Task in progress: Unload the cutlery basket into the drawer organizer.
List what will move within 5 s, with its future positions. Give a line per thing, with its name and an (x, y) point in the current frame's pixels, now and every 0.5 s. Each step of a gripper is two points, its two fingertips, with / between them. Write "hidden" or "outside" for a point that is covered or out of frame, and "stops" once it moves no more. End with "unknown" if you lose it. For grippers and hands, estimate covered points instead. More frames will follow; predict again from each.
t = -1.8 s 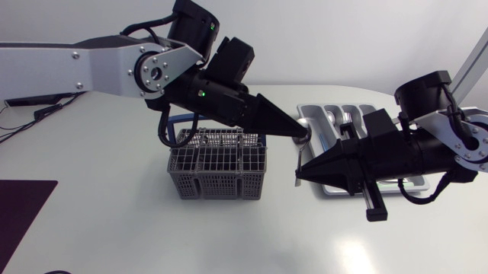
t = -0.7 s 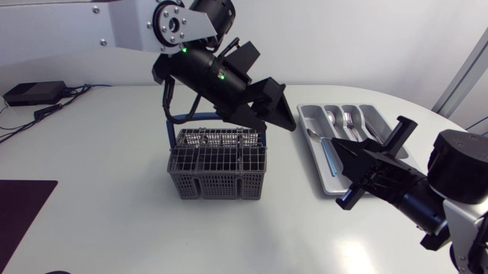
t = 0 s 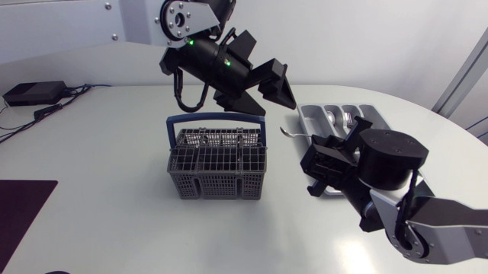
small metal spoon: (300, 135) (305, 113) (300, 105) (296, 106) (295, 109) (295, 111) (295, 111) (300, 107) (300, 104) (299, 104) (296, 104)
robot's left gripper: (264, 120)/(297, 113) (268, 106)/(296, 99) (273, 104)/(287, 99) (276, 106)/(285, 102) (281, 105)/(285, 104) (285, 109)/(288, 108) (266, 108)/(285, 99) (274, 115)/(297, 105) (278, 117)/(292, 112) (280, 114)/(288, 111) (279, 112)/(285, 110)
robot's right gripper: (314, 137)/(314, 137) (319, 118)/(319, 118) (314, 110)/(314, 110) (310, 109)/(310, 109) (310, 107)/(310, 107) (304, 111)/(304, 111) (306, 112)/(306, 112) (310, 108)/(310, 108) stops

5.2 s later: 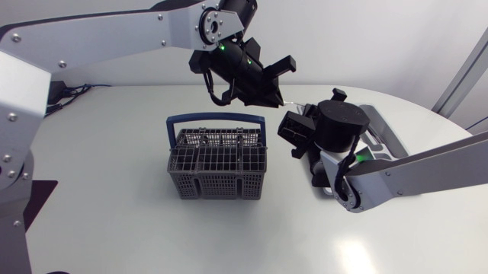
small metal spoon: (294, 104) (295, 102) (295, 106) (294, 110) (295, 111) (296, 112) (295, 113) (323, 124) (368, 154) (380, 175) (380, 175)
robot's left gripper: (279, 111)/(283, 109) (280, 107)/(282, 107) (274, 99)/(275, 99) (278, 112)/(279, 112) (280, 115)/(281, 115) (279, 112)/(280, 113) (266, 111)/(286, 113) (248, 96)/(281, 99) (205, 66)/(238, 67) (170, 65)/(204, 69) (163, 67)/(196, 73)
robot's right gripper: (308, 107)/(308, 107) (305, 112)/(314, 99) (320, 136)/(338, 111) (303, 123)/(319, 98) (293, 123)/(300, 112) (297, 120)/(298, 118) (298, 121)/(298, 120) (328, 134)/(328, 133) (383, 168)/(383, 167) (384, 184)/(384, 183) (384, 180)/(384, 179)

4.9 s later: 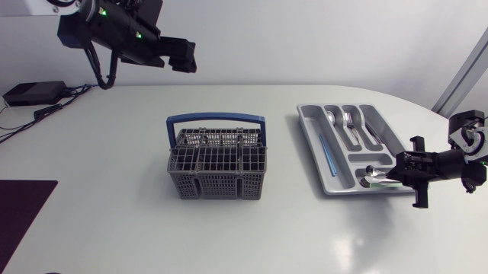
robot's left gripper: (163, 70)/(197, 75) (161, 67)/(195, 73) (133, 55)/(169, 62) (84, 63)/(126, 71) (66, 88)/(111, 98) (64, 101)/(109, 113) (51, 96)/(99, 108) (38, 113)/(89, 127) (48, 138)/(97, 150) (50, 154)/(98, 160) (62, 168)/(105, 171)
robot's right gripper: (386, 180)/(386, 179) (384, 184)/(383, 178) (391, 164)/(396, 137) (374, 148)/(397, 115) (287, 148)/(289, 145) (261, 153)/(261, 153) (267, 135)/(267, 135) (372, 110)/(375, 108) (395, 144)/(438, 129) (389, 156)/(440, 145) (385, 166)/(431, 164)

